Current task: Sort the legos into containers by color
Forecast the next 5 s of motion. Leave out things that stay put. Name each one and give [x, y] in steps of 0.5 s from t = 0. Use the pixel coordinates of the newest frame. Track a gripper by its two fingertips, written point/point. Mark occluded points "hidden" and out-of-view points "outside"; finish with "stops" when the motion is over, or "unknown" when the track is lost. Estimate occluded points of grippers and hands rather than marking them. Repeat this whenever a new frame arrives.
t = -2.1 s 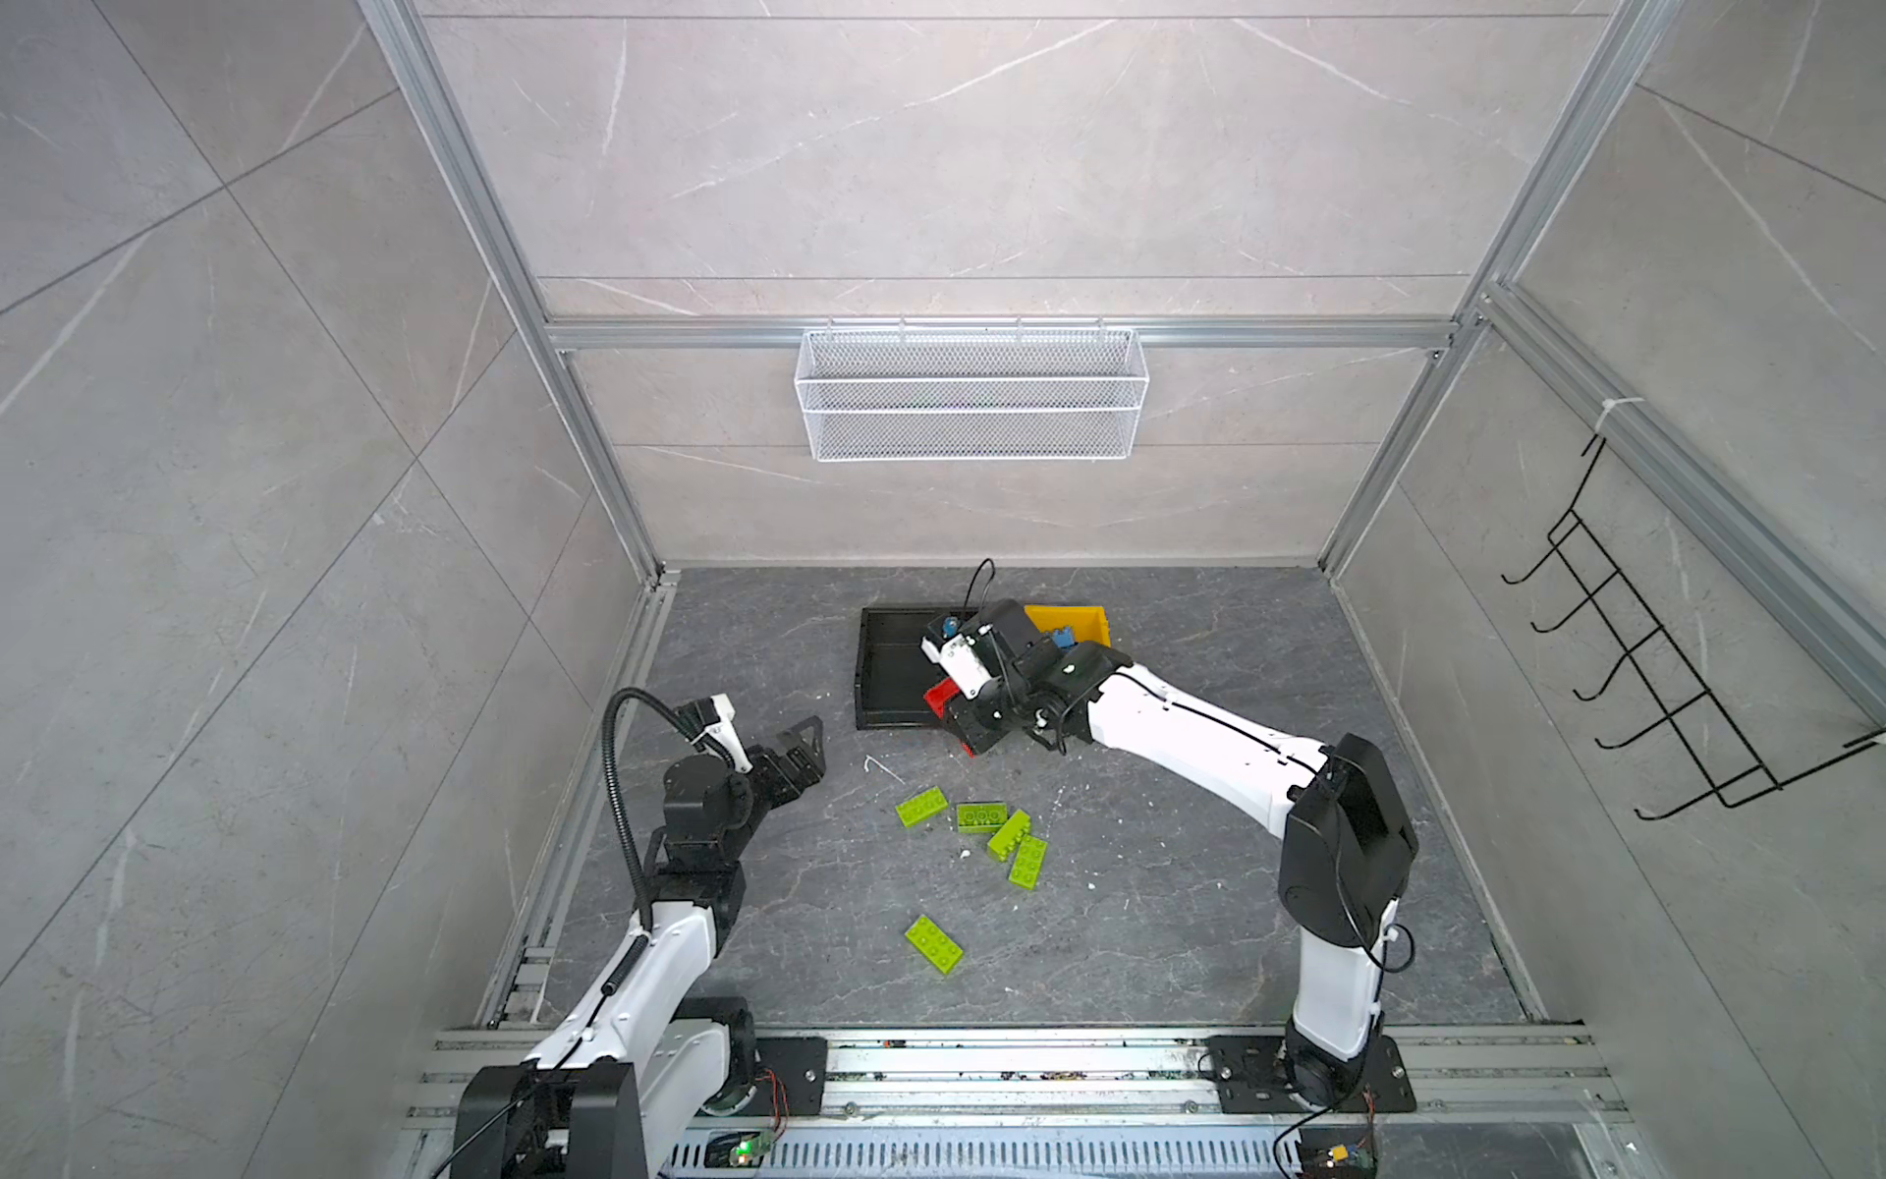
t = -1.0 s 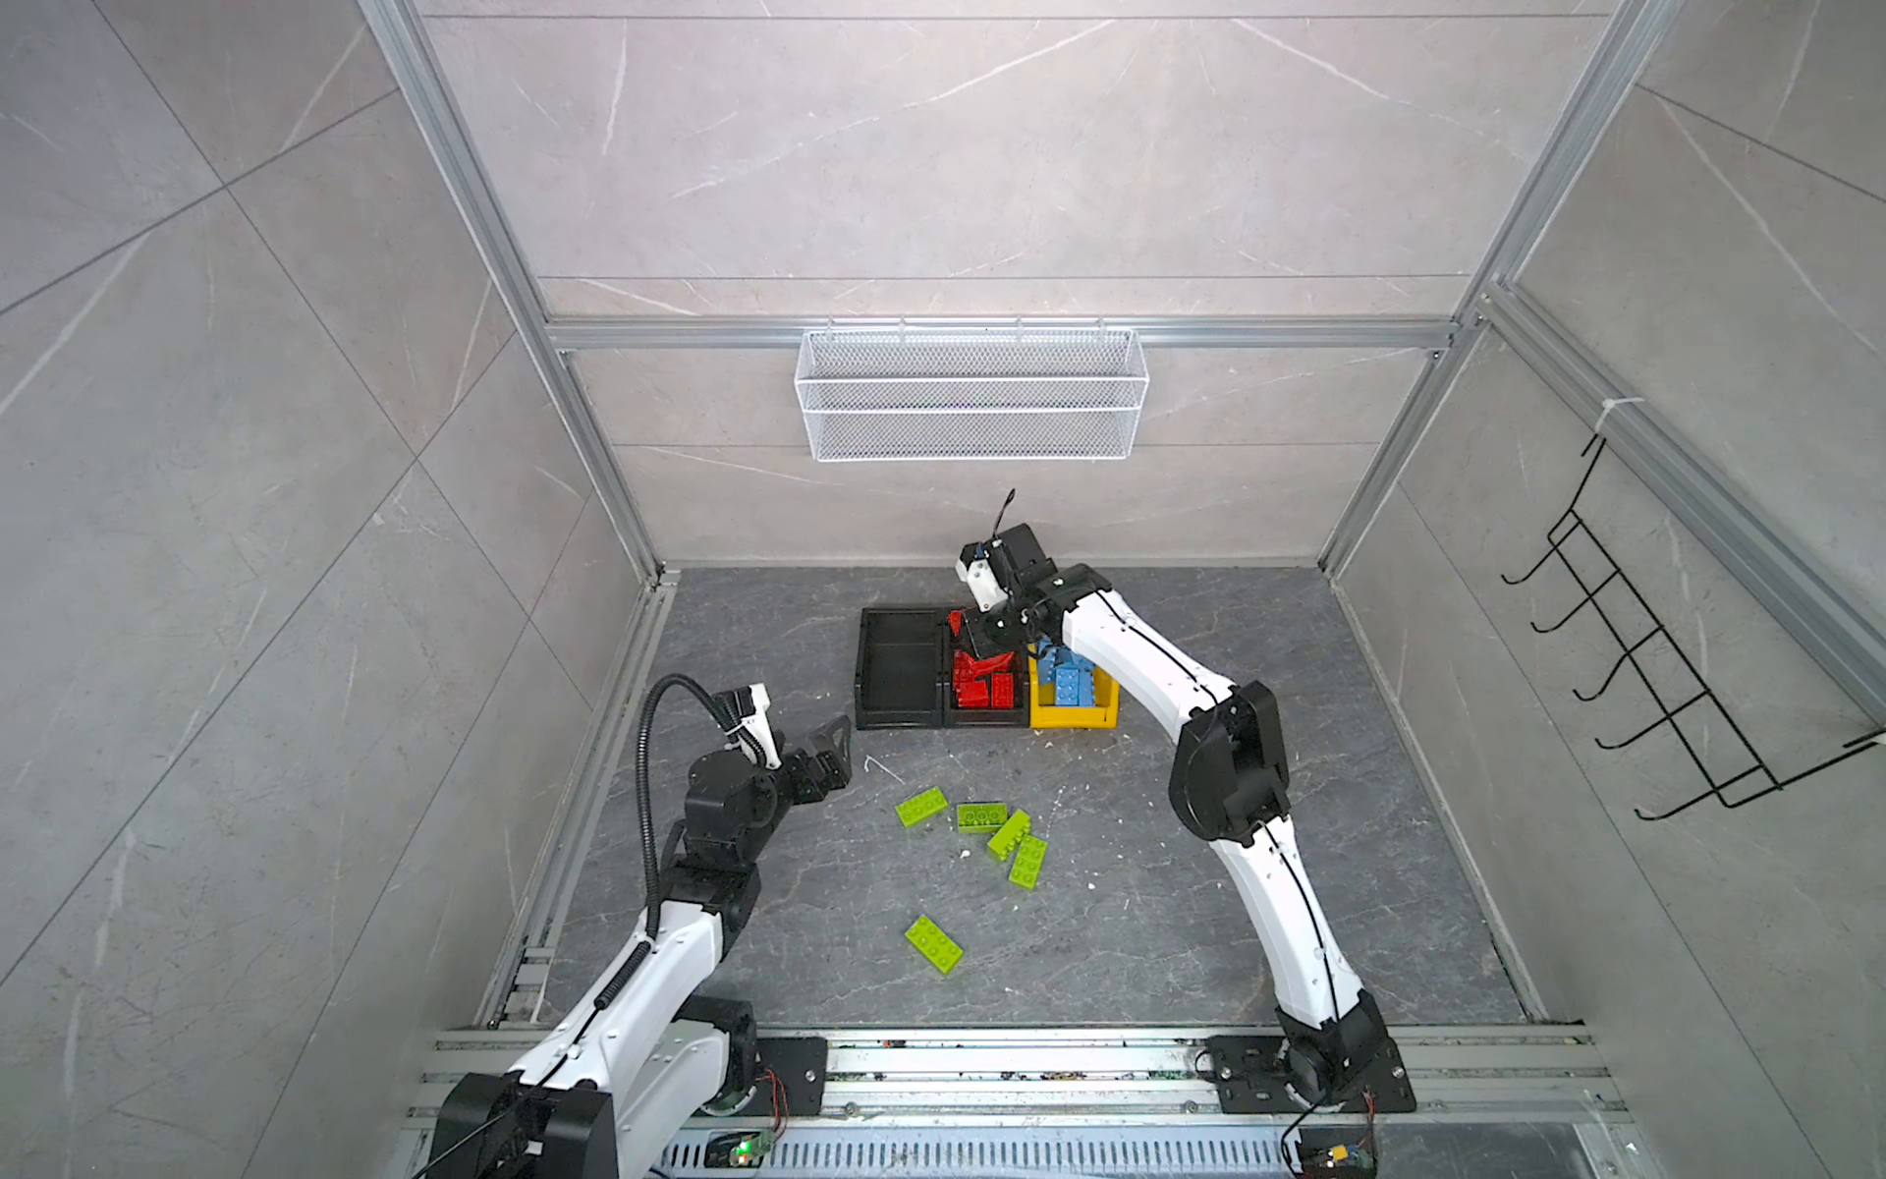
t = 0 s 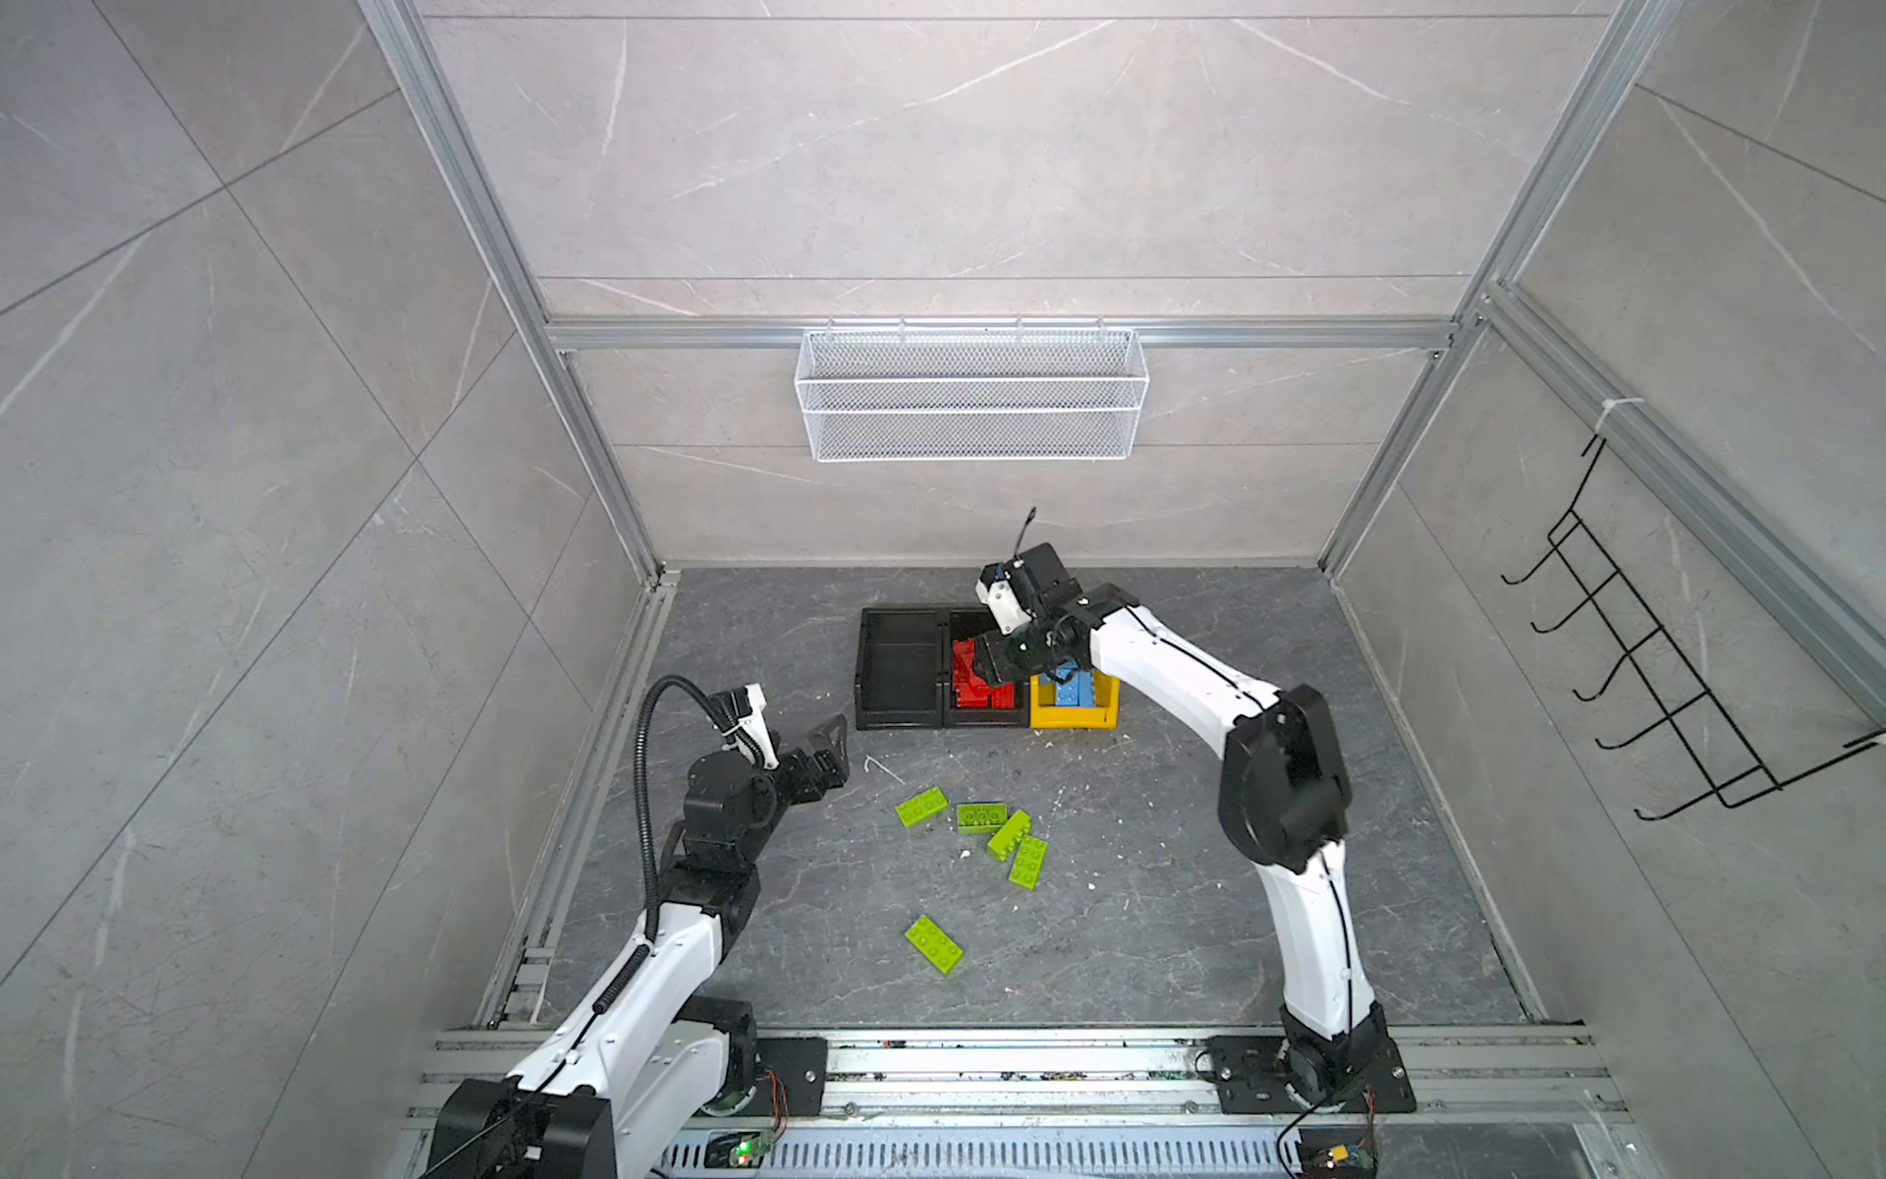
green lego brick: [934, 943] [934, 943] [934, 943] hidden hidden hidden hidden hidden [899, 687] stops
left gripper: [843, 716]/[846, 775] [821, 716]/[831, 775] [800, 716]/[819, 778] [796, 719]/[816, 780] [799, 722]/[819, 781] [799, 722]/[819, 781] [799, 722]/[819, 781] [813, 728]/[828, 787] stops
right gripper: [975, 646]/[993, 681] [939, 800]/[971, 833] [917, 897]/[957, 932] [902, 930]/[945, 968] [899, 937]/[943, 976] [903, 939]/[943, 976] [903, 938]/[941, 974] [911, 896]/[946, 931] [900, 744]/[925, 778] [889, 671]/[908, 700] [886, 669]/[906, 698]

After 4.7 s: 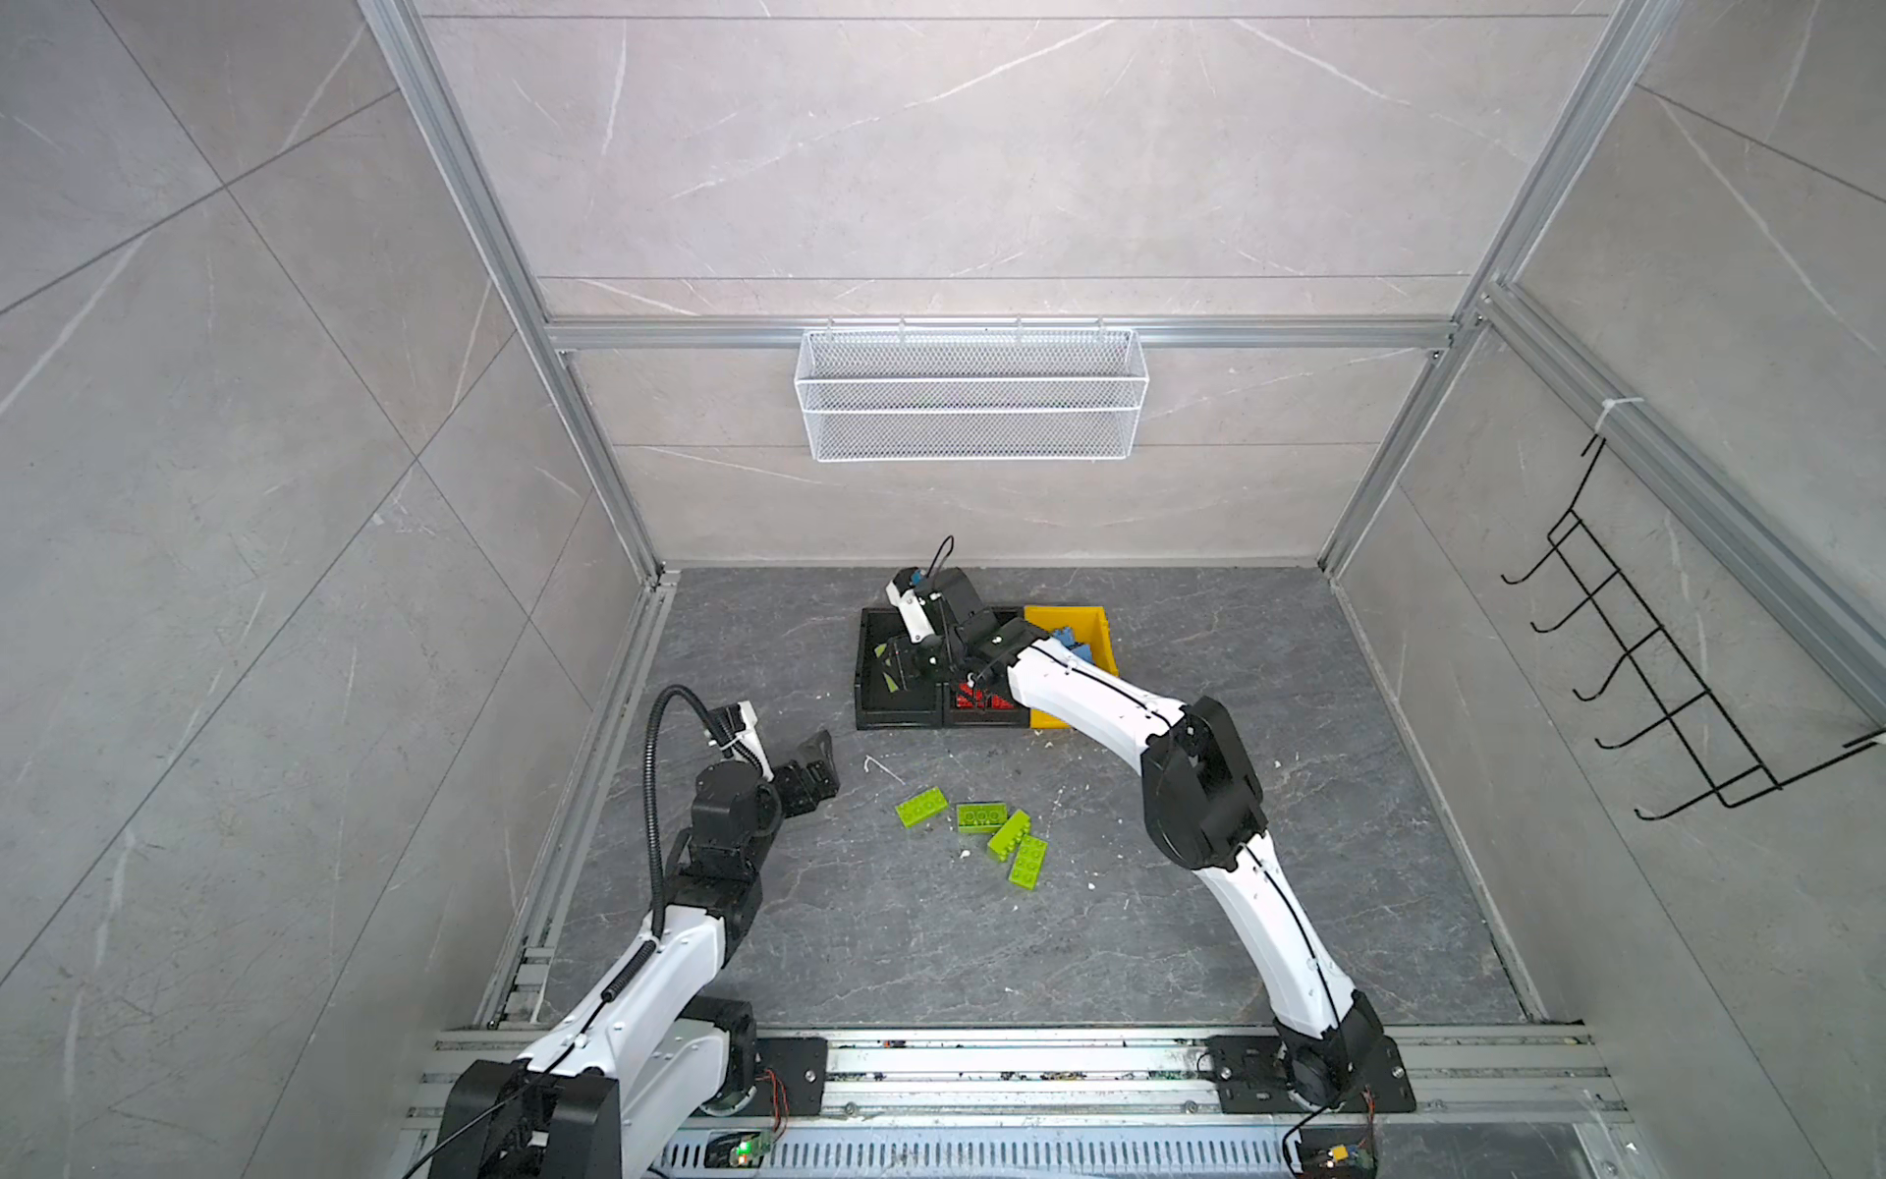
right gripper: [884, 663]/[902, 690] [887, 672]/[910, 703] [891, 681]/[918, 717] [903, 727]/[935, 763] [892, 767]/[920, 808] [880, 789]/[909, 831] [878, 797]/[908, 836] [877, 792]/[906, 831] [874, 782]/[903, 820] [868, 741]/[895, 777] [858, 654]/[878, 687]

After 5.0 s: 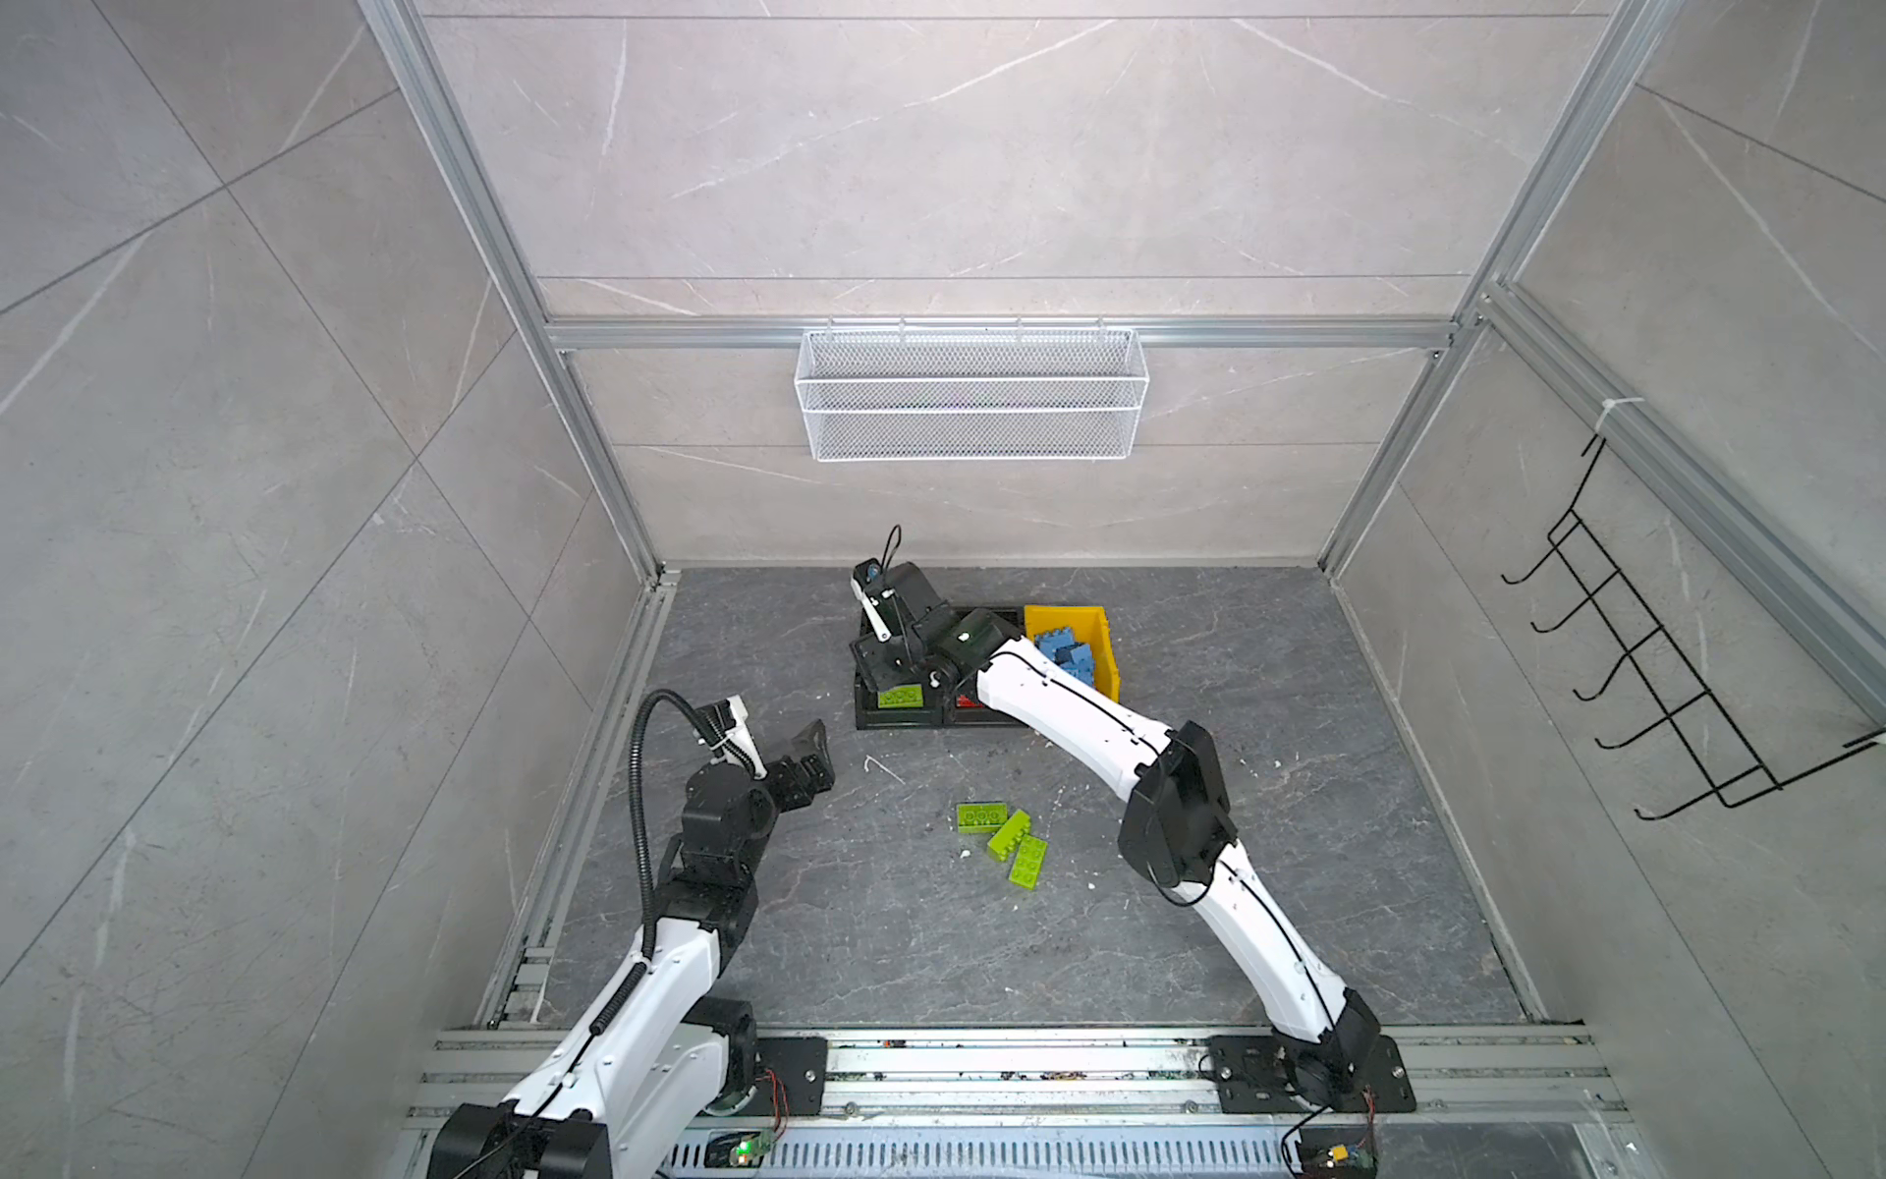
right gripper: [858, 654]/[878, 687] [872, 647]/[890, 680] [870, 638]/[891, 680] [872, 632]/[895, 676] [953, 663]/[982, 709] [1031, 723]/[1067, 769] [990, 825]/[1028, 863] [975, 838]/[1014, 876] [970, 845]/[1011, 880] [974, 842]/[1011, 874] [978, 838]/[1011, 865]

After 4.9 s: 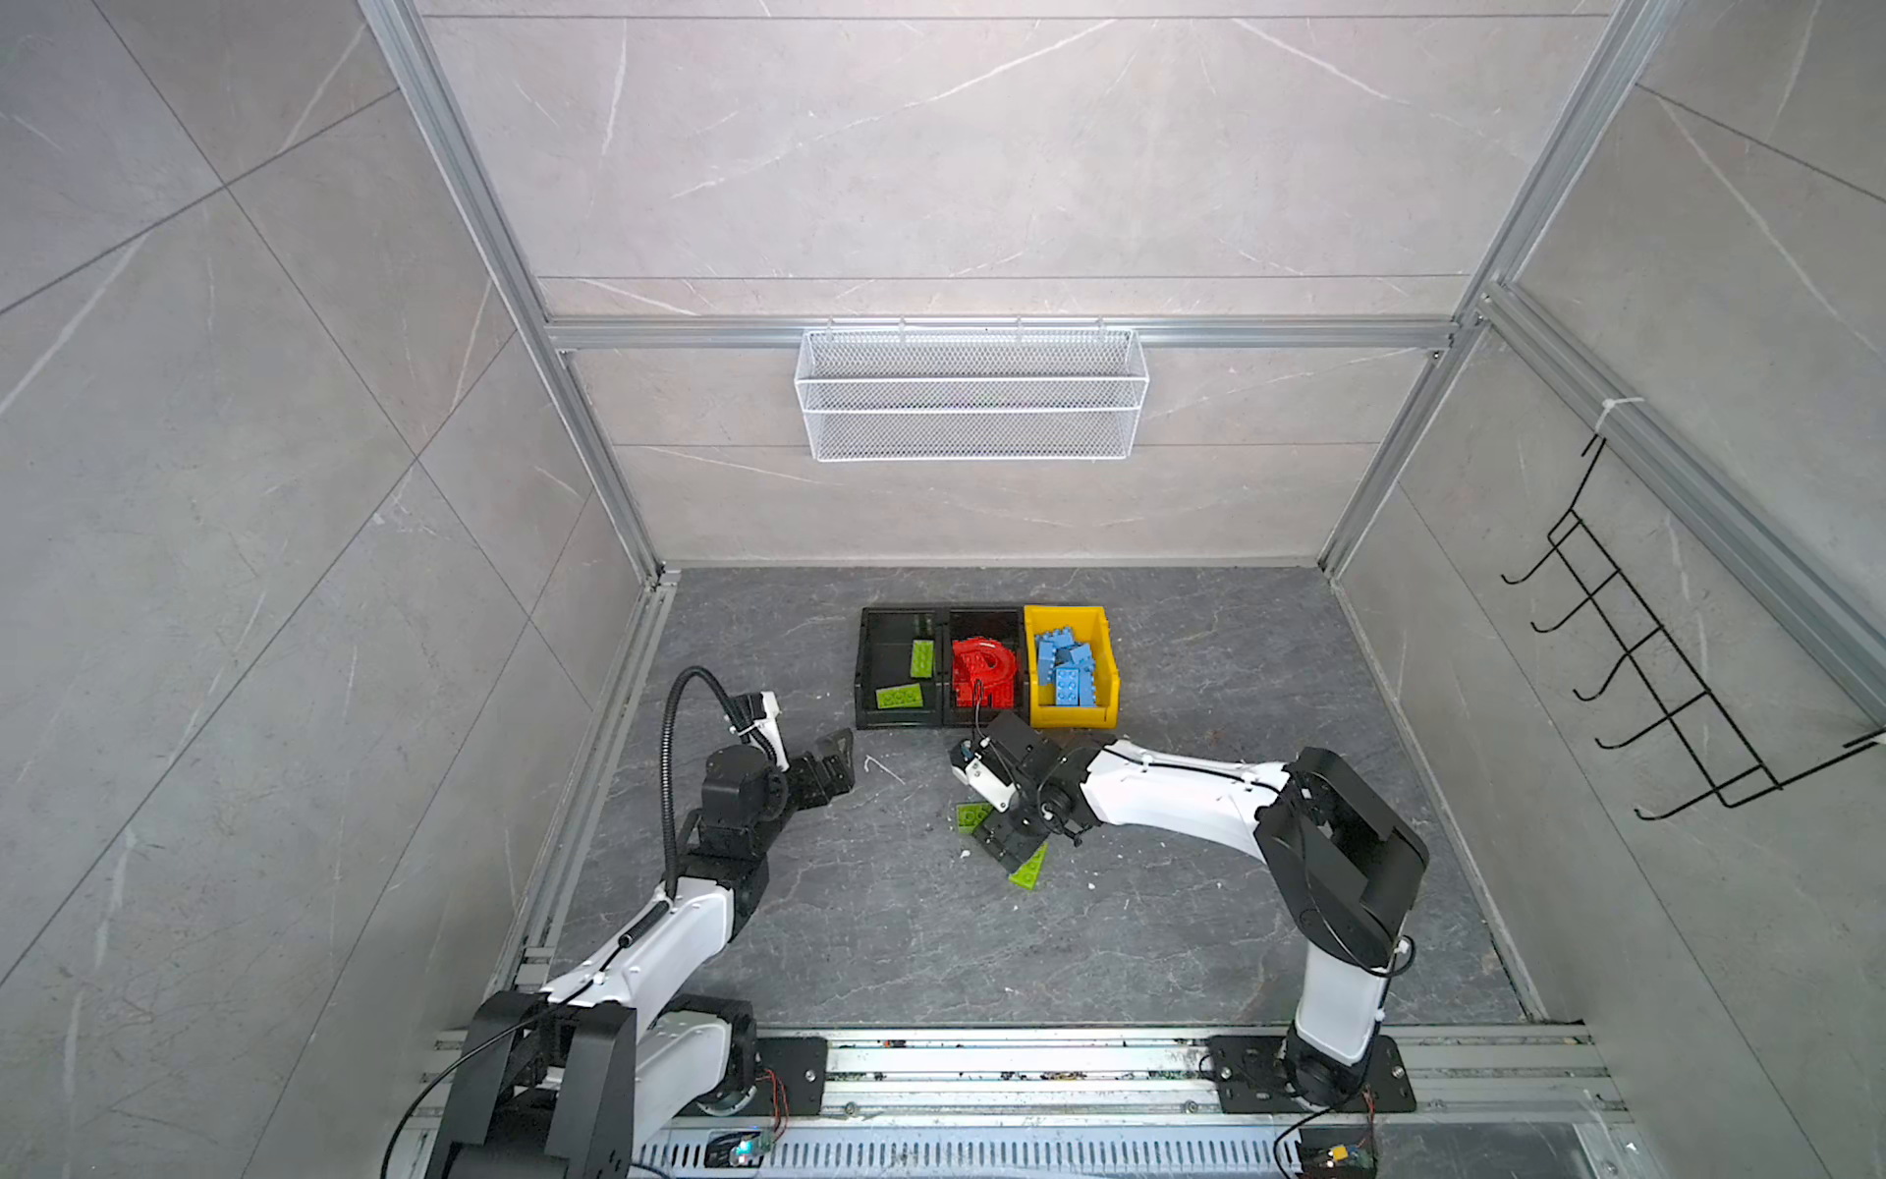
left gripper: [852, 731]/[855, 781] [849, 731]/[852, 781] [846, 725]/[849, 781] [843, 722]/[849, 781] [843, 722]/[849, 781] [843, 722]/[849, 781] [887, 745]/[889, 797] [957, 768]/[956, 820] [991, 793]/[989, 827] stops
right gripper: [978, 840]/[1011, 867] [978, 828]/[1011, 858] [955, 772]/[984, 808] [911, 704]/[937, 737] [899, 672]/[919, 702] [899, 678]/[928, 716] [998, 681]/[1021, 736] [1096, 706]/[1110, 777] [1117, 718]/[1124, 788] [1105, 724]/[1115, 795] [1100, 725]/[1111, 796]

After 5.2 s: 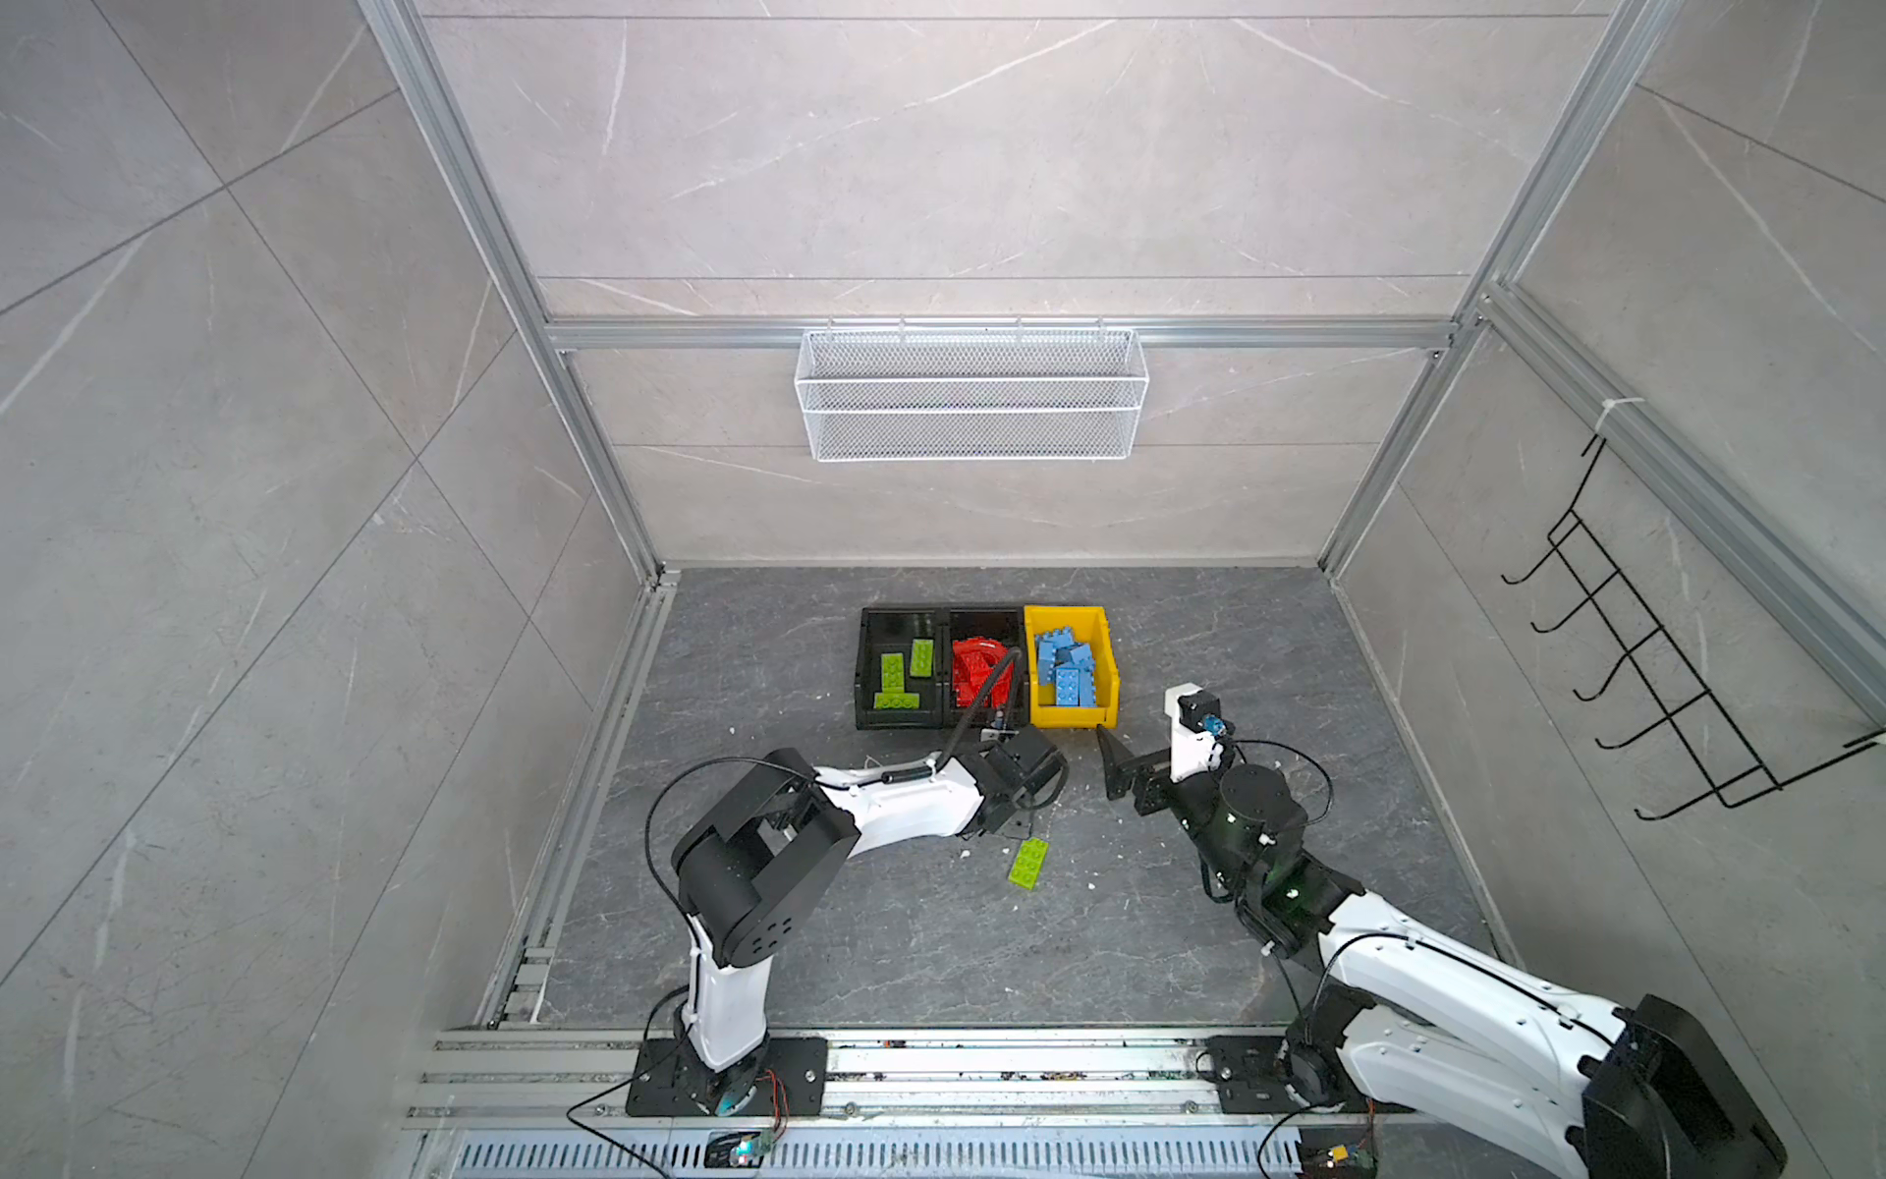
green lego brick: [1028, 861] [1028, 861] [1028, 861] [1028, 861] [1028, 861] [1028, 861] hidden hidden hidden hidden [963, 776]
left gripper: [987, 799]/[987, 822] [959, 748]/[966, 768] [931, 697]/[944, 714] [912, 666]/[931, 681] [906, 666]/[933, 681] [894, 666]/[936, 679] [883, 689]/[908, 718] [875, 716]/[878, 763] [862, 732]/[865, 782] [851, 736]/[855, 789] [842, 748]/[849, 802]
right gripper: [1099, 725]/[1111, 796] [1112, 730]/[1122, 801] [1124, 734]/[1134, 807] [1115, 740]/[1130, 811] [1074, 763]/[1101, 823] [1036, 845]/[1067, 885] [1014, 862]/[1045, 897] [993, 870]/[1023, 902] [988, 861]/[1016, 900] [981, 844]/[1007, 882] [952, 779]/[974, 816]

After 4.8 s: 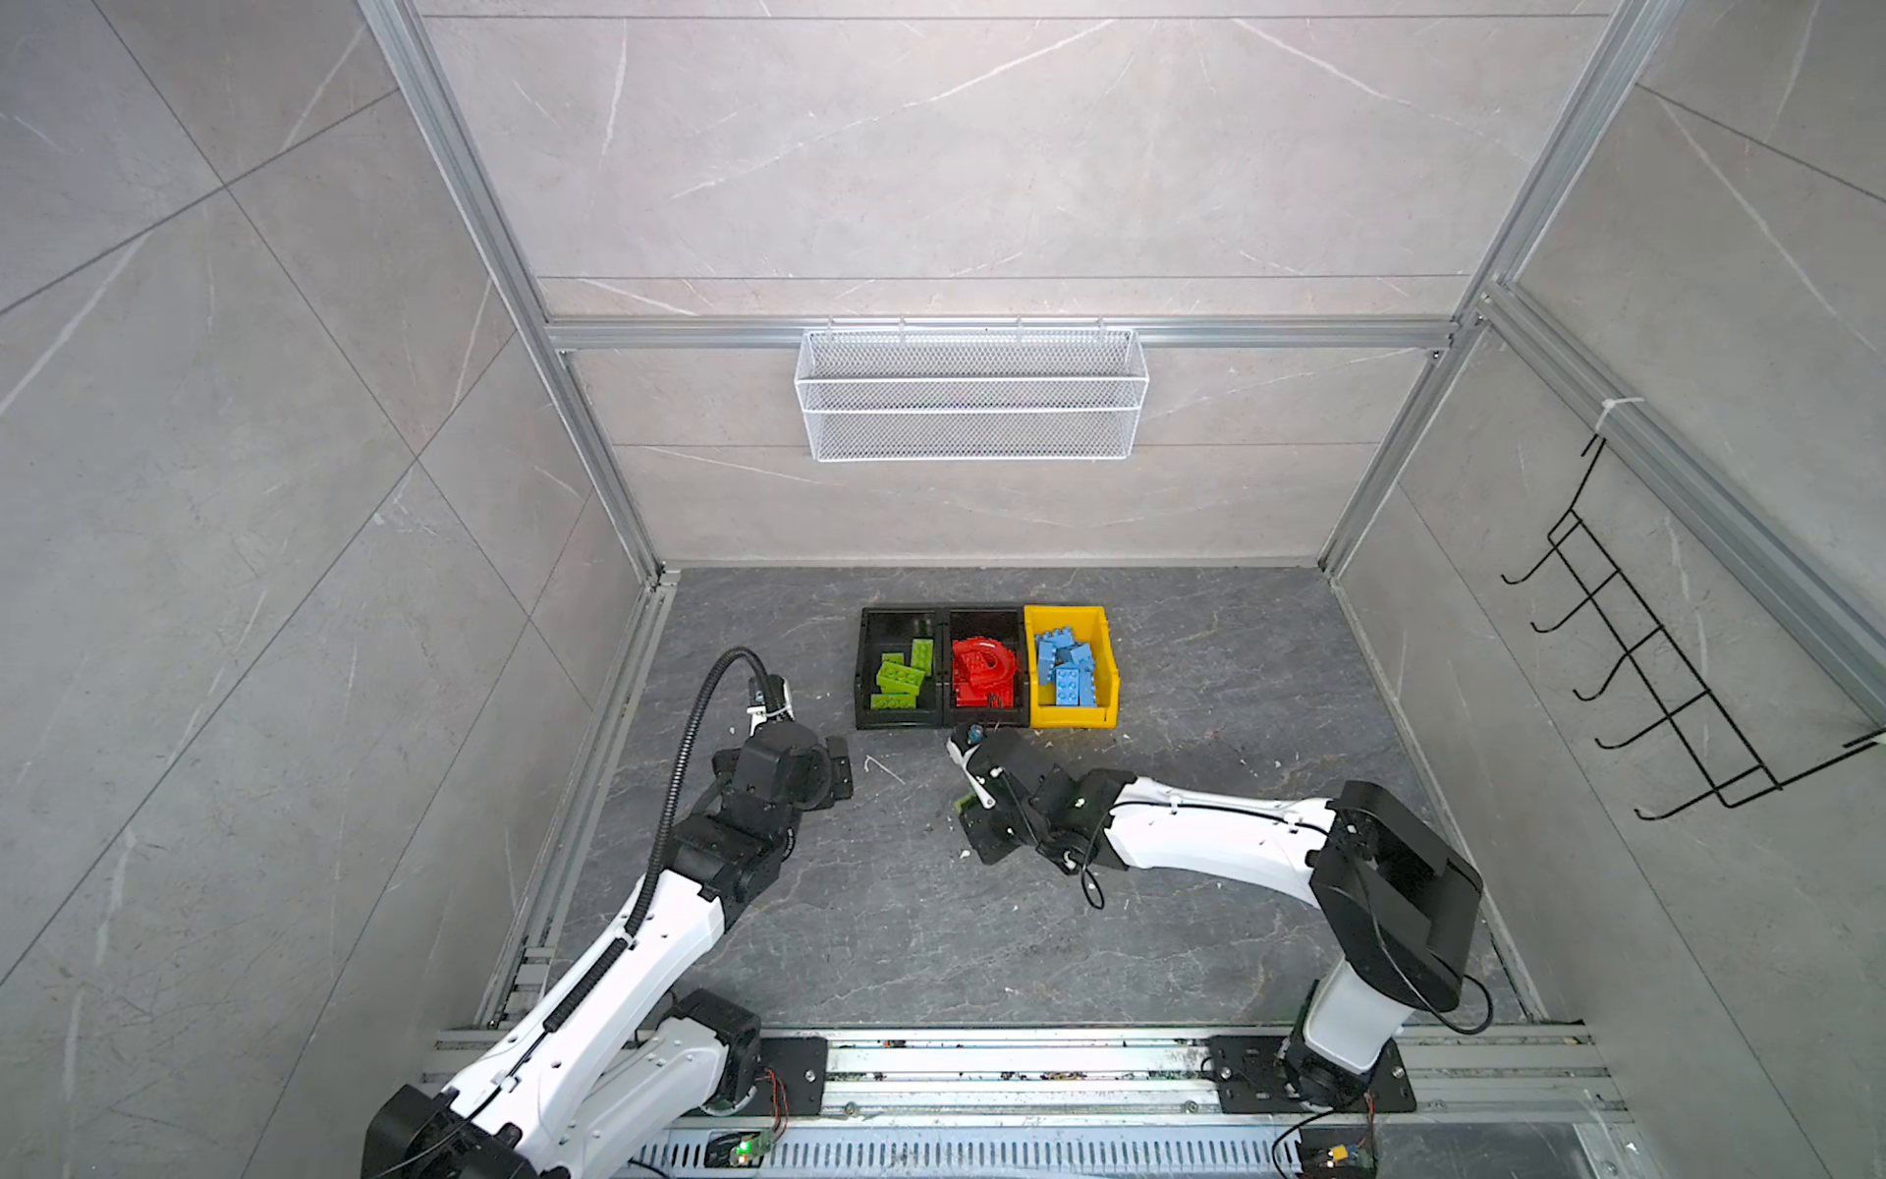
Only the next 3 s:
green lego brick: [978, 822] [940, 707] [911, 663] stops
left gripper: [846, 740]/[852, 793] [837, 760]/[846, 816] [834, 766]/[846, 822] [806, 753]/[817, 804] [777, 739]/[789, 787] [758, 729]/[769, 774] [774, 735]/[786, 781]
right gripper: [964, 822]/[987, 861] [934, 713]/[955, 749] [902, 669]/[922, 702] [1012, 676]/[1021, 714] [1123, 684]/[1120, 727] [1210, 692]/[1198, 739] [1202, 701]/[1191, 748]

